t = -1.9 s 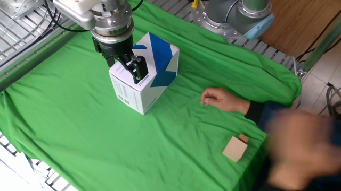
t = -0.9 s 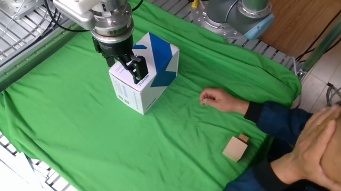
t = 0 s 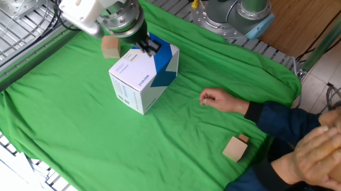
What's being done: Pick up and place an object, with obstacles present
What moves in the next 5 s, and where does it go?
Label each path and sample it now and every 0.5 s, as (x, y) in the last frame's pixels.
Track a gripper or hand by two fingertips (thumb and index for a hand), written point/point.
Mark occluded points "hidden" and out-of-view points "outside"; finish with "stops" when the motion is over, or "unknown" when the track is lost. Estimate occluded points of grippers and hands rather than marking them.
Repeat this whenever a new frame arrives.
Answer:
human hand on the right: (338, 185)/(340, 135) (339, 186)/(337, 119) (338, 187)/(338, 113) (338, 188)/(336, 114) (339, 185)/(337, 123) (339, 185)/(338, 117) (339, 185)/(335, 112) (339, 185)/(332, 110) (339, 185)/(332, 112) (339, 184)/(330, 112) (339, 182)/(332, 118)
gripper: (148, 49)/(148, 49) (149, 47)/(149, 47) (146, 49)/(146, 49) (137, 49)/(136, 48) (129, 50)/(129, 50) (125, 53)/(124, 53) (122, 57)/(122, 56) (117, 54)/(117, 54) (116, 50)/(116, 49) (108, 39)/(108, 39) (108, 39)/(107, 39)

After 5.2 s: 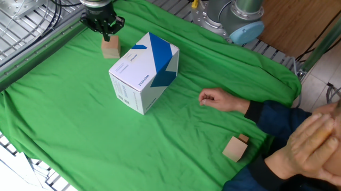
human hand on the right: (339, 181)/(333, 122) (339, 184)/(338, 135) (339, 184)/(339, 136) (339, 184)/(340, 138) (339, 183)/(339, 136) (338, 167)/(336, 127) (333, 142)/(332, 121) (315, 162)/(316, 150) (301, 164)/(301, 153) (294, 164)/(294, 150) (294, 162)/(293, 148)
gripper: (108, 39)/(107, 39) (106, 36)/(106, 36) (105, 36)/(105, 36) (107, 37)/(104, 37) (109, 36)/(98, 36) (115, 36)/(99, 37) (118, 38)/(101, 40) (117, 41)/(98, 42) (118, 41)/(96, 44) (119, 42)/(98, 45) (118, 43)/(101, 45)

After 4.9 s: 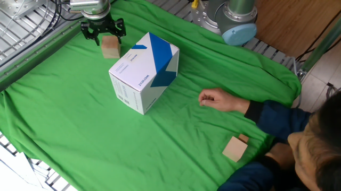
wooden cube: (111, 47) (109, 49) (108, 46) (107, 43) (101, 53) (103, 51) (109, 37) (116, 19) (125, 29) (134, 40) (134, 41)
wooden cube: (235, 149) (235, 149) (235, 149) (235, 149) (212, 110) (198, 110) (160, 77) (113, 36) (129, 21) (147, 93) (207, 132)
human hand on the left: (202, 101)/(200, 105) (202, 101)/(200, 105) (224, 131)/(213, 127) (245, 160)/(226, 150) (217, 112)/(208, 99) (201, 116)/(196, 101) (164, 86)/(157, 71) (117, 49)/(108, 32) (142, 37)/(126, 21) (152, 104)/(137, 89) (216, 136)/(204, 125)
human hand on the right: (294, 162)/(293, 147) (294, 162)/(294, 149) (293, 161)/(293, 147) (292, 160)/(291, 146) (288, 159)/(288, 145) (287, 157)/(288, 144) outside outside outside (282, 151)/(283, 139) (286, 153)/(288, 142)
gripper: (119, 43)/(101, 45) (110, 46)/(110, 46) (110, 43)/(109, 43) (107, 39)/(107, 39) (103, 48)/(102, 48) (104, 48)/(103, 48) (108, 28)/(108, 28) (119, 20)/(118, 20) (126, 24)/(126, 23) (135, 34)/(134, 34) (136, 35)/(135, 35)

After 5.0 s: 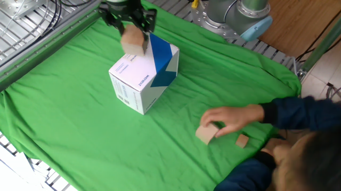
wooden cube: (134, 41) (120, 34) (129, 39) (159, 46) (175, 72) (176, 92) (165, 87) (168, 99) (172, 111) (173, 120) (169, 122)
wooden cube: (207, 132) (205, 130) (205, 130) (231, 152) (235, 150) stops
human hand on the left: (216, 136)/(204, 125) (208, 98)/(210, 94) (209, 101)/(205, 97) (239, 155)/(225, 147) (210, 110)/(212, 105) (207, 110)/(208, 105) (206, 107)/(208, 103) (205, 105)/(208, 101) stops
human hand on the right: (286, 153)/(288, 142) (291, 155)/(290, 144) stops
gripper: (135, 35)/(135, 35) (121, 29)/(121, 29) (130, 33)/(130, 33) (161, 40)/(161, 40) (177, 69)/(177, 68) (176, 85)/(176, 85) (168, 80)/(167, 80) (174, 87)/(174, 87) (182, 105)/(181, 105) (175, 116)/(175, 116) (173, 118)/(169, 117)

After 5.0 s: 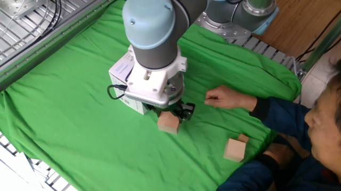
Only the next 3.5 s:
wooden cube: (169, 122) (168, 120) (166, 120) (169, 120) (177, 119) stops
gripper: (172, 117)/(172, 117) (175, 117)/(165, 115) (177, 117)/(161, 115) (179, 116)/(159, 114) (181, 116)/(160, 114) (171, 108)/(167, 108) (149, 70)/(149, 70) (141, 59)/(141, 59)

